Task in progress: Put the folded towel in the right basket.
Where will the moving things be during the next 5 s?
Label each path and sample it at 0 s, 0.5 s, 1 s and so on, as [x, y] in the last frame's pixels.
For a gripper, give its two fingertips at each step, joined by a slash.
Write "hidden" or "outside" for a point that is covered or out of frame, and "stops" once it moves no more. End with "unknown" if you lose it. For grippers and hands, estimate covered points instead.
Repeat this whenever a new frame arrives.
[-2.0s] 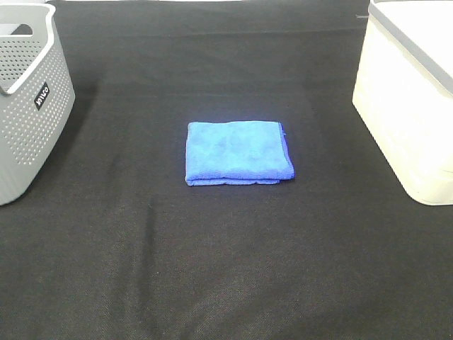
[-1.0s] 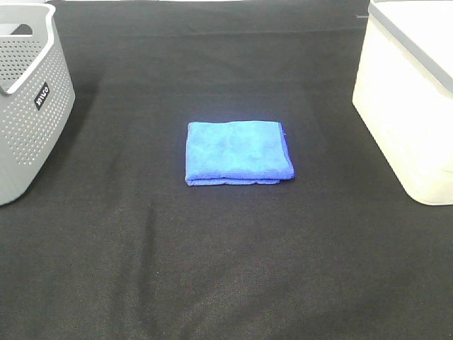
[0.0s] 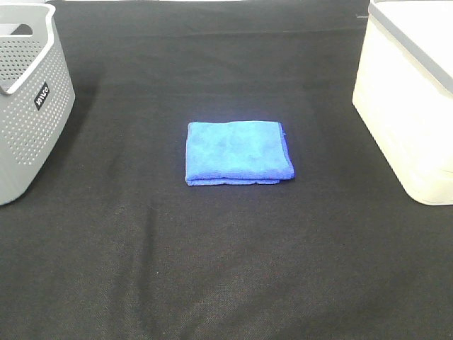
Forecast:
folded blue towel: [239, 153] [239, 153] [239, 153] [239, 153] [239, 153] [239, 153] [239, 153] [239, 153] [239, 153] [238, 153] [225, 149]
black robot gripper: outside outside outside outside outside [406, 80]/[412, 84] [377, 90]/[390, 96] [323, 109]/[349, 120] [269, 128]/[308, 143] [248, 134]/[291, 150] [204, 145]/[249, 150]

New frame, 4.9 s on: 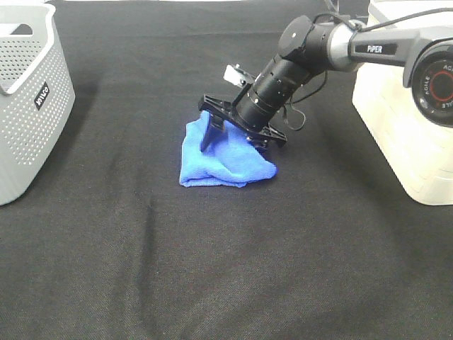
folded blue towel: [224, 154] [226, 118] hidden hidden [448, 62] [449, 72] [449, 79] stops
black robot gripper: [202, 150]/[252, 156] [218, 111]/[232, 113] outside outside [446, 30]/[449, 32] [423, 14]/[426, 15] [415, 13]/[419, 14] outside outside outside outside

